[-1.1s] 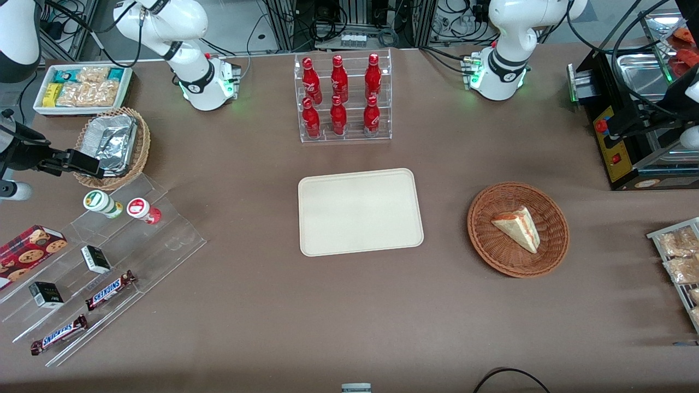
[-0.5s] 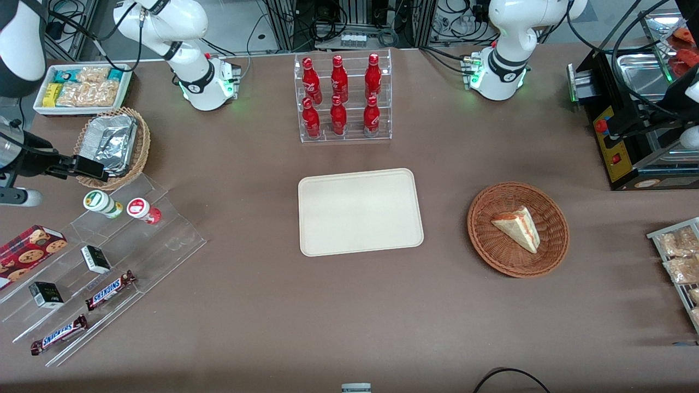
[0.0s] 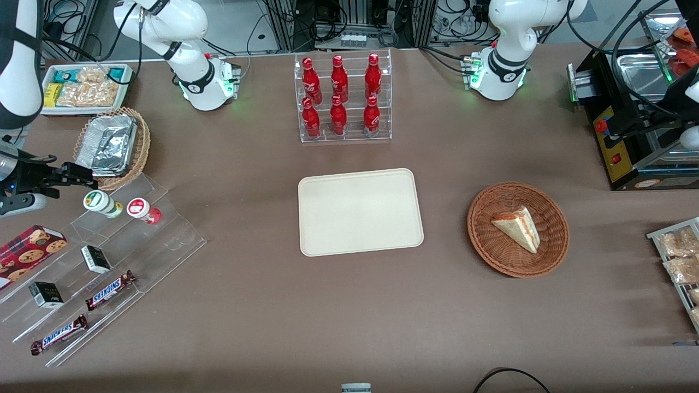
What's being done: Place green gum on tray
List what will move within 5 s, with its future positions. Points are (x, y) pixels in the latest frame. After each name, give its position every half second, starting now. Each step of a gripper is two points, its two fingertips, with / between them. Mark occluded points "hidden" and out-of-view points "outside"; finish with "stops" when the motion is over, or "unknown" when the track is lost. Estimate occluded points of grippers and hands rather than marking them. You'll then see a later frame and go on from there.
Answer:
green-lidded gum bottle: (103, 204) (103, 204) (103, 204) (103, 204) (103, 204) (102, 203) (96, 196) (142, 184) (245, 176) hidden hidden
gripper: (60, 195)/(96, 187) (66, 212)/(99, 196) (79, 214)/(111, 198) (83, 212)/(114, 196) (83, 207)/(113, 193) (91, 206)/(110, 197) (83, 199)/(102, 189) (127, 184)/(149, 175) (242, 171)/(264, 168) (330, 184)/(350, 185) (351, 189)/(369, 189)

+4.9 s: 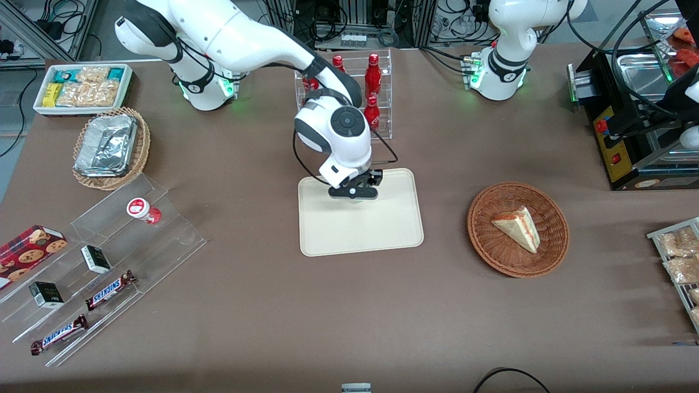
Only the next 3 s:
gripper: (350, 187)/(368, 187) (352, 194)/(369, 195) (344, 199)/(372, 200) (326, 209)/(357, 213) (253, 188)/(291, 191) (142, 168)/(182, 169) (94, 166)/(133, 168)

